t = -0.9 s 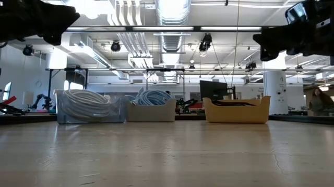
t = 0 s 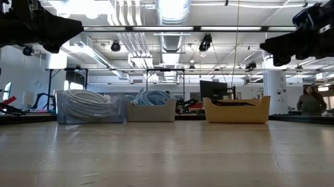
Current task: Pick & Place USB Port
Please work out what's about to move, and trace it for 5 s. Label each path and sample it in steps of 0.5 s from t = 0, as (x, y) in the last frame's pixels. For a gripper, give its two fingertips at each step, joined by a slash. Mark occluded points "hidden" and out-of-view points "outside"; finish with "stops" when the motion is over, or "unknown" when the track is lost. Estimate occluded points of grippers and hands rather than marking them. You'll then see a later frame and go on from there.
robot's right gripper: (265, 42)/(261, 46) (260, 48)/(258, 50) stops

